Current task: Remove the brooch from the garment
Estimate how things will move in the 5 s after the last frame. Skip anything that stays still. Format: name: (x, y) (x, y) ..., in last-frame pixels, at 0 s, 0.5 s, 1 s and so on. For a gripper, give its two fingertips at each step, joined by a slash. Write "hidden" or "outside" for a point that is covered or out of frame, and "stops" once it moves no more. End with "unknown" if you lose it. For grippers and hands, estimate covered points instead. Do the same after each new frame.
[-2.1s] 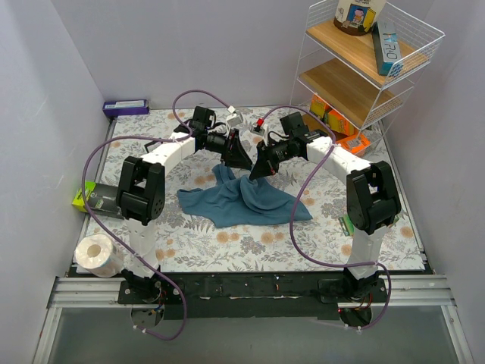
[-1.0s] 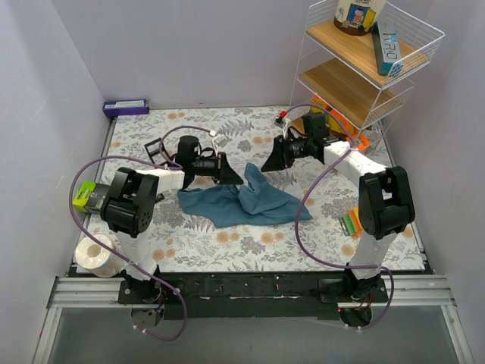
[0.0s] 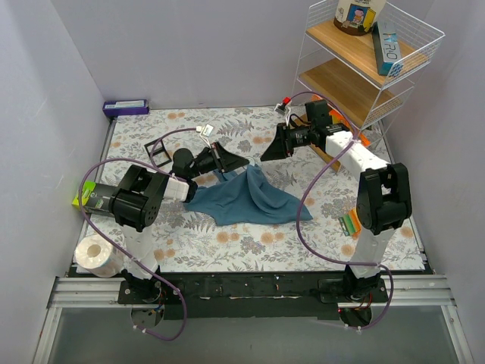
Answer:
robot's left gripper: (249, 160)/(249, 160) (249, 160)/(249, 160) (249, 159)/(249, 159) (247, 159)/(247, 158) (247, 158)/(247, 158) (247, 158)/(247, 158) (247, 161)/(248, 160) (248, 160)/(249, 159) (247, 157)/(248, 156) (244, 152)/(248, 152) (239, 148)/(246, 149)
robot's right gripper: (260, 159)/(261, 158) (253, 160)/(253, 159) (249, 164)/(249, 164) (250, 163)/(250, 163) (252, 162)/(252, 162) (249, 162)/(249, 162) (249, 163)/(249, 163) (250, 162)/(250, 162) (250, 159)/(250, 159) stops

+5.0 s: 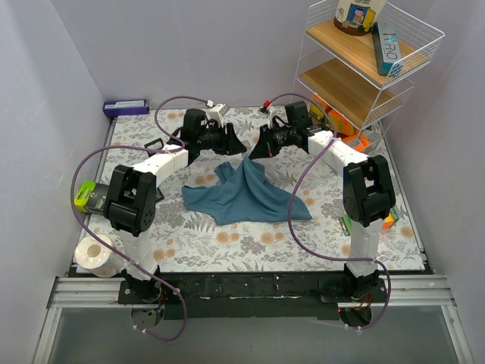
robot's left gripper: (239, 147)/(245, 148) (238, 150)/(245, 153) (240, 156)/(245, 159) (241, 158)/(244, 159) (242, 159)/(244, 160) (242, 158)/(245, 160) (240, 164)/(241, 166) (241, 164)/(243, 165) stops

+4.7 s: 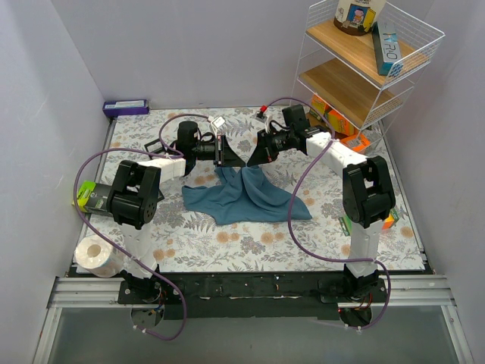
blue garment: (244, 197) (244, 197) (244, 196) (244, 195) (239, 196) (234, 198) (234, 197) (237, 198) (241, 202) stops
small round brooch: (244, 162) (245, 163) (248, 160) (248, 158) (238, 165) (229, 171) (238, 163) (240, 166) (247, 170) (245, 167) (243, 168)
robot's left gripper: (245, 164)/(246, 164) (246, 165)/(247, 164) (247, 159)/(249, 157) (246, 156)/(249, 152) (241, 151)/(244, 148) (234, 132)/(238, 132) (232, 154)/(234, 156) (231, 164)/(231, 169) (244, 169)/(247, 179) (241, 157)/(244, 166) (238, 159)/(239, 166)
robot's right gripper: (247, 164)/(247, 164) (247, 165)/(247, 165) (250, 159)/(250, 159) (250, 156)/(250, 156) (246, 153)/(246, 153) (233, 173)/(233, 173) (242, 161)/(242, 161) (246, 168)/(246, 168) (251, 172)/(251, 172) (248, 169)/(248, 169) (248, 169)/(248, 169)

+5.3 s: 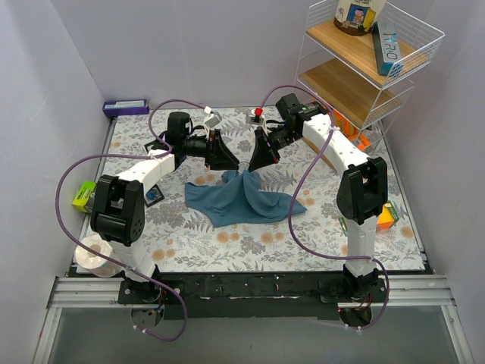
robot's left gripper: (239, 163)/(239, 167) (242, 167)/(242, 169) (243, 173)/(243, 173) (251, 174)/(251, 175) (248, 169)/(249, 170) stops

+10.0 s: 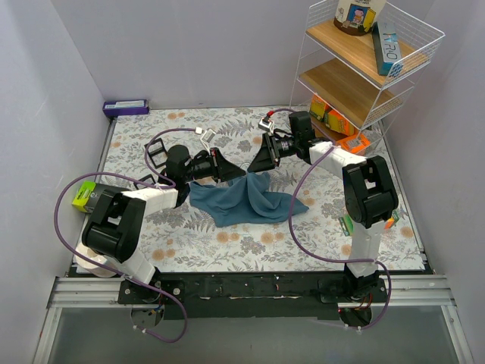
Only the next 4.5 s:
small round brooch: (246, 168) (247, 169) (248, 172) (250, 176) (253, 179) (252, 179) (250, 177) stops
robot's left gripper: (246, 172)/(247, 172) (247, 173)/(248, 174) (249, 176)/(249, 176) (250, 178)/(250, 179) (247, 177)/(248, 177) (250, 182)/(250, 183) (249, 181)/(249, 182) (249, 181)/(249, 182) (249, 178)/(250, 181) (248, 177)/(250, 178)
robot's right gripper: (248, 169)/(248, 171) (248, 170)/(248, 172) (249, 173)/(249, 174) (248, 175)/(248, 176) (243, 172)/(245, 172) (251, 165)/(250, 159) (255, 178)/(254, 175) (253, 176)/(253, 176) stops

